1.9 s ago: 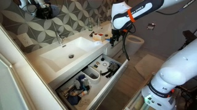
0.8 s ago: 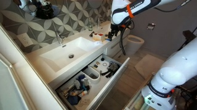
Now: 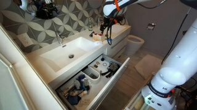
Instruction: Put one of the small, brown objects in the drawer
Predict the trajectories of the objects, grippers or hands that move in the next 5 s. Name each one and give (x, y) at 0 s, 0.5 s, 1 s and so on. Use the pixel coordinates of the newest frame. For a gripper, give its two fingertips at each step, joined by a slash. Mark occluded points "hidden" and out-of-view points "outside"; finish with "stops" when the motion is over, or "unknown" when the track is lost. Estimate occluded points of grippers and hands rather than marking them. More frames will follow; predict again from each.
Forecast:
small light brown box with red interior: (101, 37) (101, 37) (101, 37) (101, 37) (101, 37) (101, 37) (101, 37) (102, 35) (101, 36) (102, 41) (105, 48)
gripper: (108, 30)/(102, 33) (107, 30)/(101, 33) (105, 30)/(100, 33) (103, 31)/(97, 33) (101, 33)/(97, 34) (100, 35)/(98, 36) (99, 35)/(99, 36) (101, 32)/(101, 32) (99, 33)/(98, 33) (100, 38)/(100, 38) (101, 39)/(101, 39)

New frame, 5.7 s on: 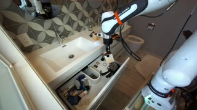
small light brown box with red interior: (109, 58) (107, 61) (107, 63) (105, 65) (102, 66) (100, 67) stops
gripper: (108, 56)/(108, 56) (107, 61)/(107, 61) (107, 62)/(107, 62) (106, 65)/(106, 65) (103, 66)/(103, 67) (100, 68)/(100, 68) (99, 69)/(100, 70) (98, 68)/(101, 71) (98, 66)/(102, 71) (101, 63)/(103, 68) (102, 63)/(104, 68)

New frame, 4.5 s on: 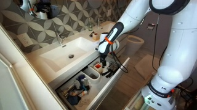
gripper: (101, 63)/(103, 68) (101, 63)/(104, 68) (107, 65)/(107, 70) (106, 69)/(105, 71) (103, 70)/(103, 70) (102, 70)/(102, 70) (102, 70)/(102, 70) (102, 71)/(102, 71) (103, 71)/(103, 71) (103, 65)/(103, 66) (107, 58)/(106, 62)

